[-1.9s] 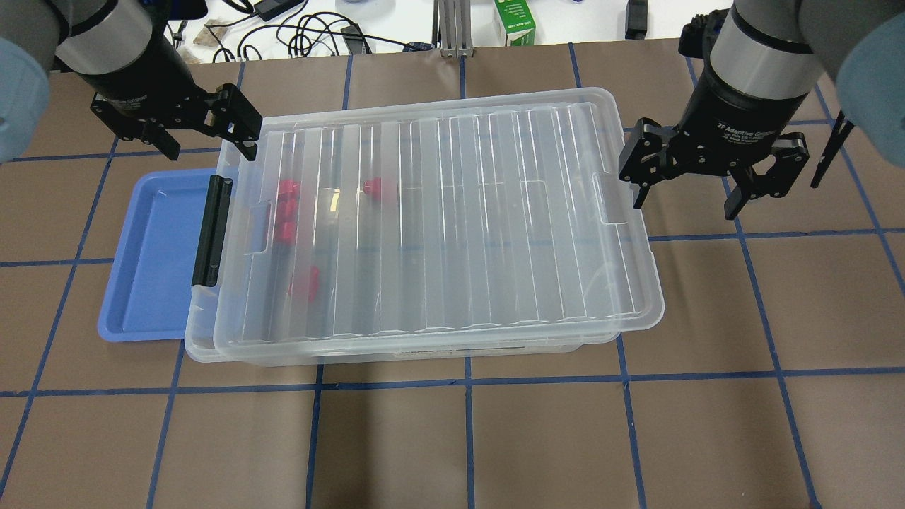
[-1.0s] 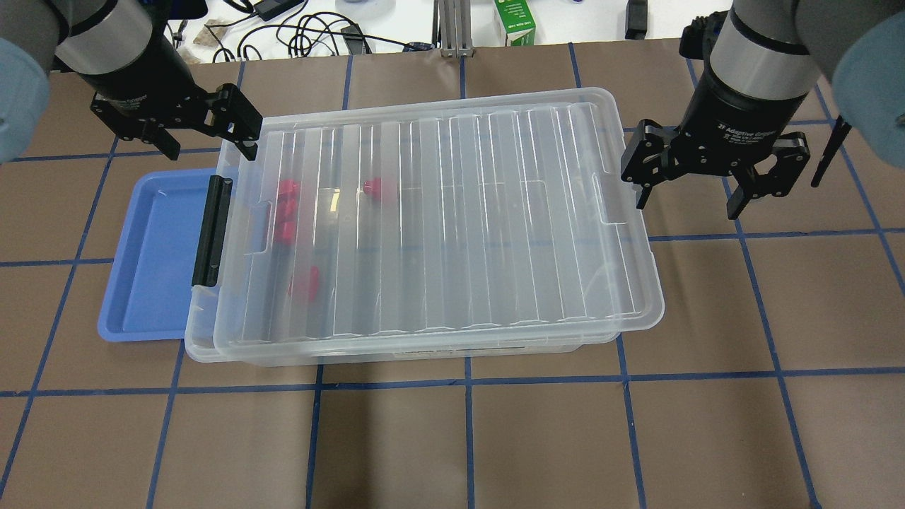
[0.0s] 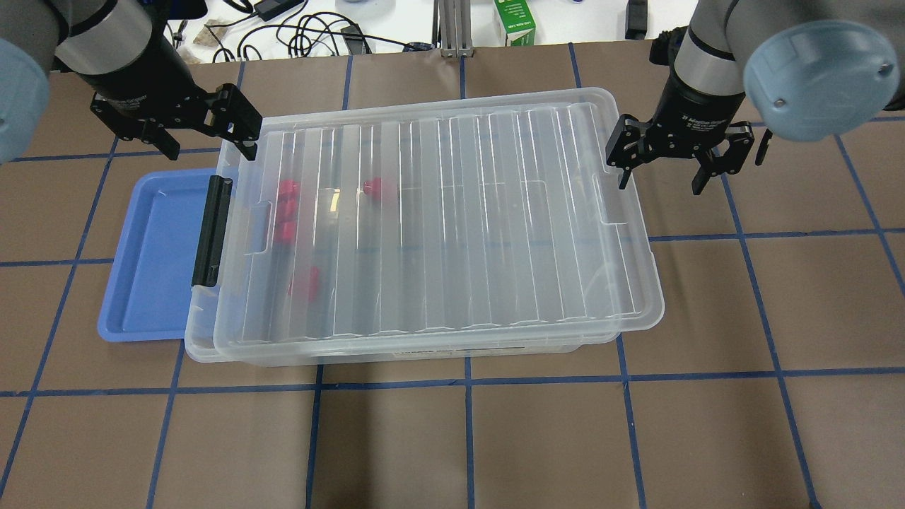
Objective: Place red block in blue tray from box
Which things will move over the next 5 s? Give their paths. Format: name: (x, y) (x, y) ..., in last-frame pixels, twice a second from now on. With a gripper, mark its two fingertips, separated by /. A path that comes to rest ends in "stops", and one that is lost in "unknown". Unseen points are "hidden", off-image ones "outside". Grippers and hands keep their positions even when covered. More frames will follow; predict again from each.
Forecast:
clear plastic box lid: (434, 219) (434, 219) (436, 219) (441, 219) (455, 218) (482, 216) (503, 214) (518, 213) (537, 212) (550, 211) (554, 211)
robot's right gripper: (625, 184)/(693, 190) (617, 189)/(680, 192) (620, 190)/(682, 192) (629, 188)/(690, 192) (641, 181)/(703, 185) (669, 177)/(731, 181) (688, 174)/(750, 177) (705, 174)/(767, 175) (723, 173)/(786, 174) (737, 174)/(799, 174) (740, 175)/(802, 175)

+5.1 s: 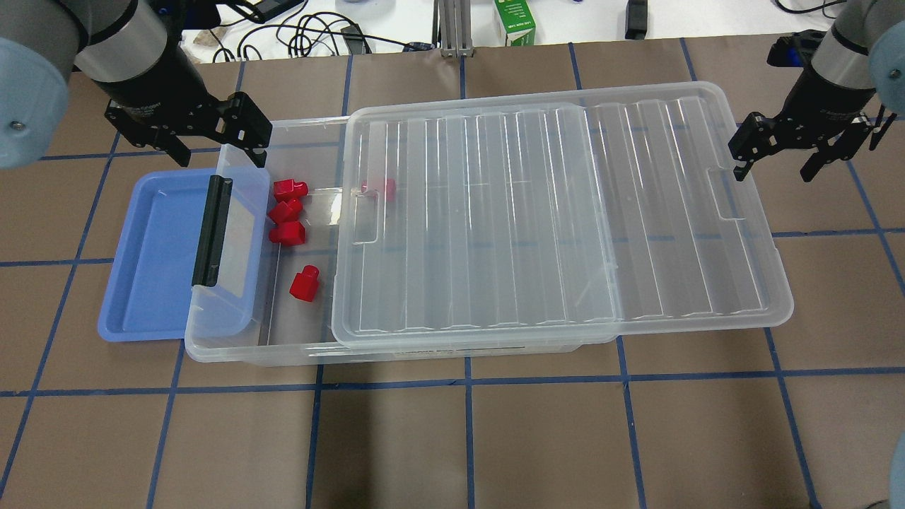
robot's left gripper: (191, 161)/(260, 161) (193, 158)/(262, 159) (210, 182)/(271, 190) (247, 237)/(299, 250) (259, 256)/(308, 270) (275, 267)/(323, 277) (277, 275)/(325, 284) (280, 278)/(327, 287) stops
robot's right gripper: (740, 175)/(803, 176) (740, 170)/(803, 171) (749, 162)/(818, 163) (756, 177)/(836, 177) (712, 197)/(795, 198) (699, 197)/(783, 200) (665, 203)/(750, 209) (662, 209)/(746, 214) (662, 201)/(746, 207) (655, 183)/(736, 191) (649, 187)/(729, 194)

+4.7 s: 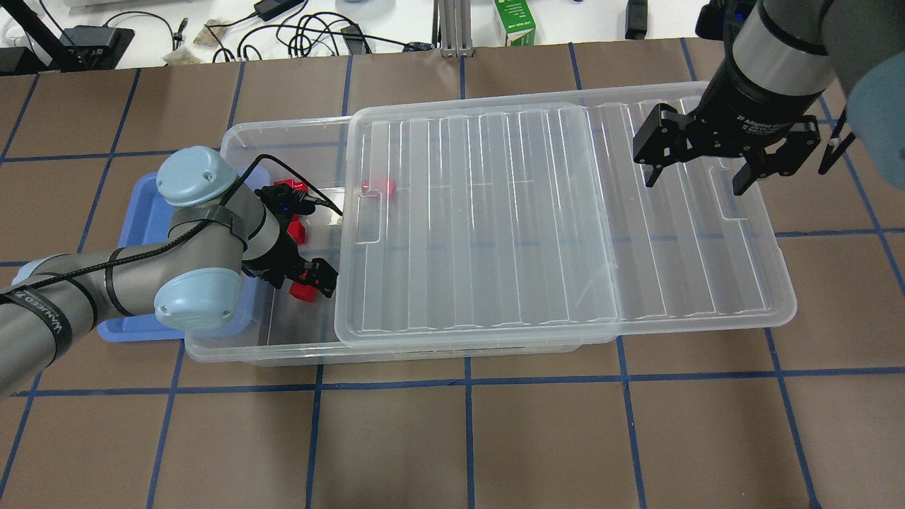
red block: (305, 283) (305, 283) (305, 283) (300, 276) (276, 249) (251, 221) (212, 222) (167, 233) (157, 245) (176, 255) (182, 257)
robot's left gripper: (284, 284)/(329, 292) (282, 286)/(328, 293) (286, 290)/(328, 296) (300, 292)/(317, 293) (286, 263)/(304, 264) (251, 233)/(272, 233) (154, 211)/(176, 208) (115, 240)/(132, 238) (149, 261)/(164, 260) (163, 266)/(178, 264) (137, 246)/(175, 240)
robot's right gripper: (652, 180)/(732, 188) (648, 189)/(726, 196) (645, 193)/(723, 198) (652, 202)/(732, 203) (656, 203)/(737, 203) (656, 203)/(737, 204) (656, 203)/(738, 204) (654, 203)/(735, 205) (651, 205)/(732, 208) (627, 212)/(704, 217) (638, 218)/(717, 222)

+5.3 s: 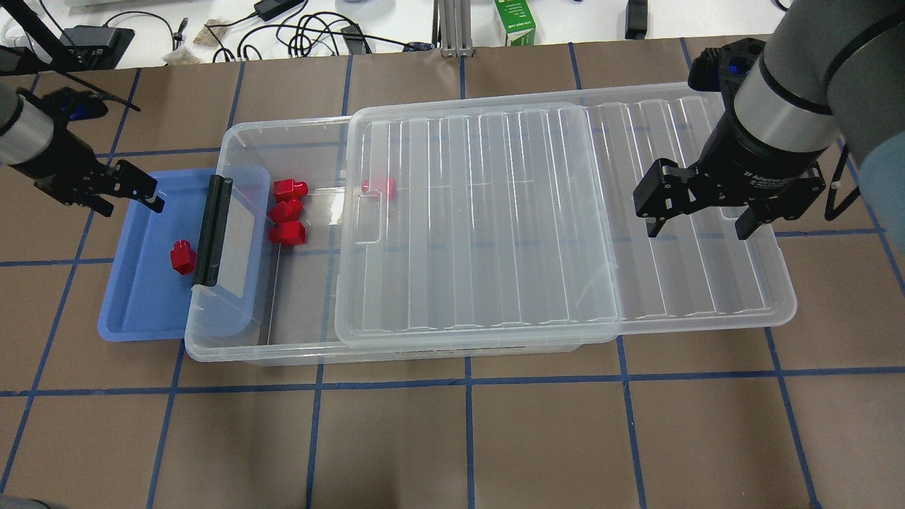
robot's left gripper: (114, 213)/(162, 208) (136, 153)/(200, 150) (193, 154)/(263, 153) (186, 151)/(258, 152) stops

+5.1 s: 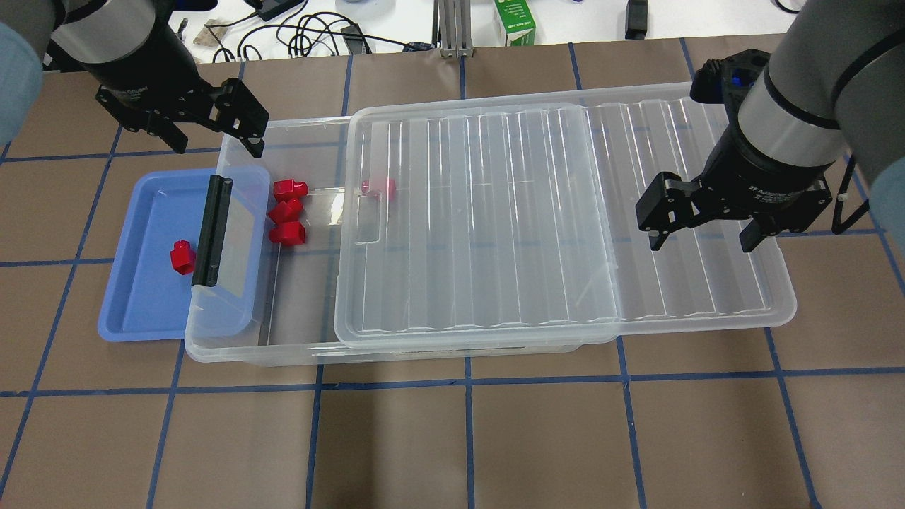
clear plastic box lid: (556, 211) (556, 211) (556, 211) (556, 211) (556, 211) (552, 211) (547, 212) (541, 212) (506, 214) (462, 219) (444, 219)
robot's right gripper: (656, 242)/(739, 244) (657, 241)/(740, 243) (664, 233)/(748, 234) (772, 212)/(854, 209) (817, 186)/(889, 181) (799, 187)/(864, 183) (772, 192)/(833, 187) (749, 195)/(808, 188) (711, 192)/(770, 189) (668, 193)/(728, 193) (642, 193)/(702, 193)

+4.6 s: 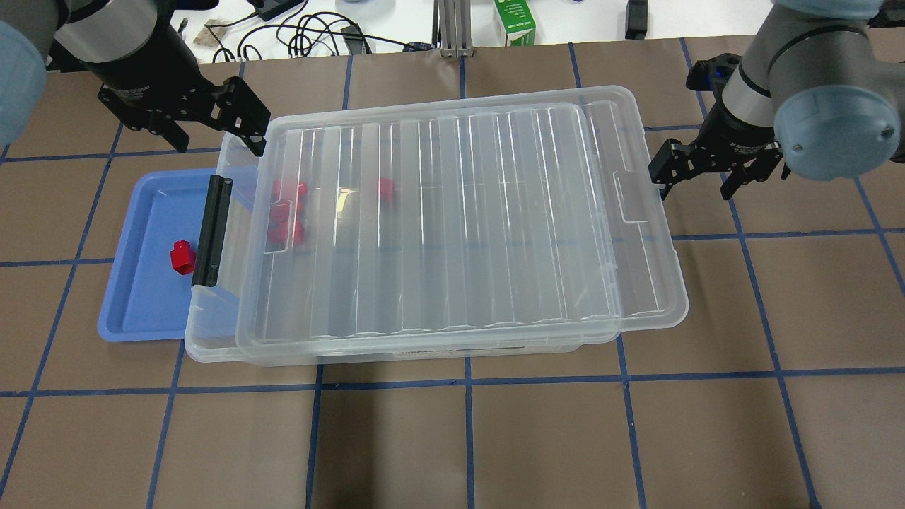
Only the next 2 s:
clear plastic box lid: (455, 219) (443, 219) (434, 219) stops
robot's right gripper: (663, 194)/(722, 193) (642, 190)/(702, 189) (661, 165)/(729, 165) (644, 191)/(721, 192) (640, 200)/(719, 200)

